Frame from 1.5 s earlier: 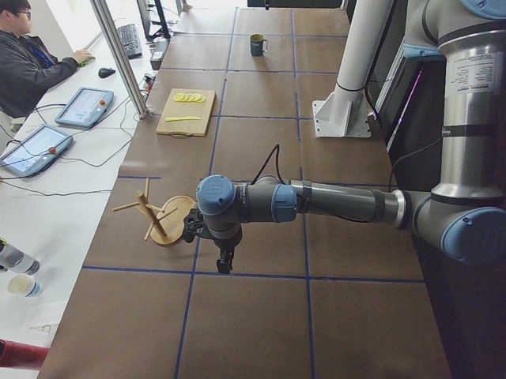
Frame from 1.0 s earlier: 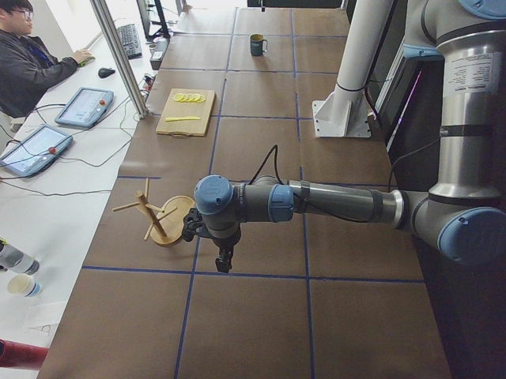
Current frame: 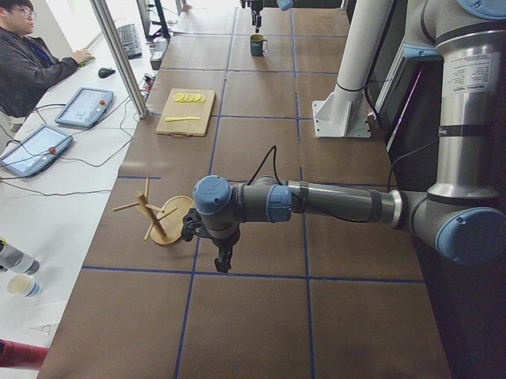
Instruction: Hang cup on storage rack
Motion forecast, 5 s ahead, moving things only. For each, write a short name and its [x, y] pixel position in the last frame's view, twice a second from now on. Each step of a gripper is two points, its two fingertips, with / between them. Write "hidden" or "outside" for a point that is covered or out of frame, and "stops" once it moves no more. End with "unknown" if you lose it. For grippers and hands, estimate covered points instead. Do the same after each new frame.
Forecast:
dark teal mug with yellow interior: [258, 45] [258, 45] [258, 45] [258, 46] [255, 47] [249, 50] [249, 68] [248, 87] [248, 106] [249, 109] [250, 112]
robot's right gripper: [256, 34]/[253, 27] [254, 39]/[251, 32] [257, 45]/[254, 39] [256, 45]/[255, 43] [254, 45]/[254, 45] [250, 50]/[250, 50] [249, 63]/[249, 62] [251, 86]/[252, 85] [252, 104]/[252, 104] [254, 111]/[256, 110] [249, 109]/[258, 102]

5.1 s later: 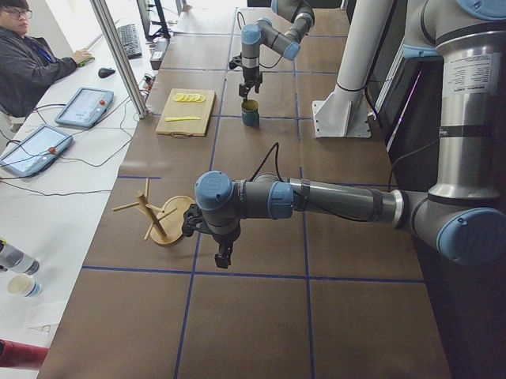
robot's left gripper: [228, 263]/[236, 235] [227, 257]/[236, 230] [225, 254]/[234, 227] [217, 251]/[226, 224] [208, 230]/[220, 205] [213, 185]/[229, 168] [221, 156]/[237, 143] [229, 140]/[244, 129] [245, 131]/[259, 121] [256, 129]/[269, 120] [252, 123]/[266, 116]
robot's right gripper: [246, 104]/[257, 95] [243, 71]/[250, 62] [236, 40]/[238, 31] [246, 16]/[245, 8] [256, 9]/[254, 1] stops

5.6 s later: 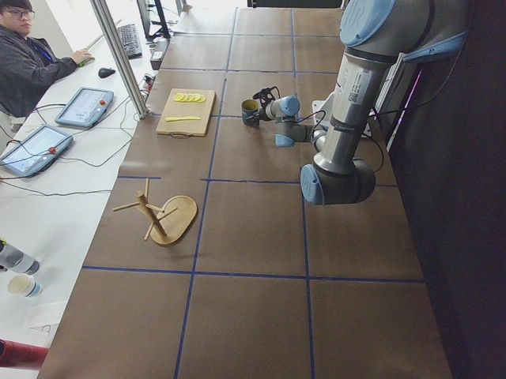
dark teal mug with yellow interior: [251, 113] [250, 112] [248, 111] [235, 108] [217, 104] [200, 102] [181, 106] [172, 124] [164, 143] [156, 163] [155, 175]
robot's left gripper: [248, 121]/[260, 114] [247, 122]/[257, 117] [252, 121]/[256, 119] [253, 115]/[255, 112] [240, 103]/[240, 99] [213, 95]/[211, 91] [195, 100]/[191, 96] [174, 119]/[170, 116] [167, 137]/[163, 135] [167, 156]/[162, 154] [166, 167]/[161, 165]

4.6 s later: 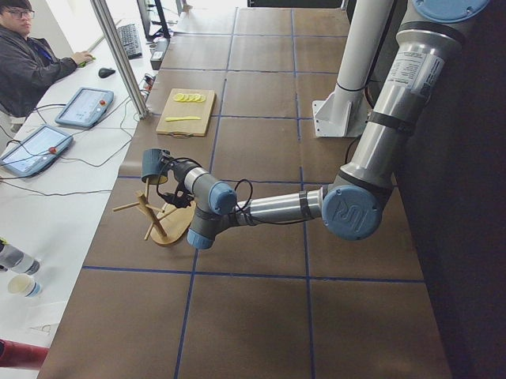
dark teal mug with yellow interior: [154, 166] [155, 177] [154, 183] [153, 184] stops
robot's left gripper: [166, 158]/[162, 155] [166, 169]/[161, 167] [168, 175]/[163, 173] [175, 178]/[160, 172] [182, 174]/[162, 165] [195, 162]/[176, 150] [215, 177]/[204, 156] [203, 197]/[206, 169] [171, 212]/[186, 186] [146, 245]/[170, 226] [142, 262]/[170, 246]

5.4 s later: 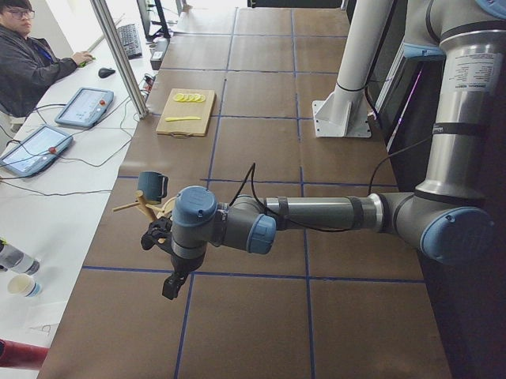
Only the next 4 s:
robot's left gripper: [174, 294]/[193, 267] [211, 285]/[213, 254] [218, 278]/[220, 249] [221, 275]/[226, 247] [222, 275]/[227, 247] [230, 282]/[233, 254] [236, 287]/[239, 259] stops
robot's right gripper: [253, 9]/[250, 2] [254, 9]/[251, 2] [254, 9]/[252, 2] [254, 9]/[252, 2] [255, 9]/[253, 2] [259, 9]/[257, 2] [267, 5]/outside stops

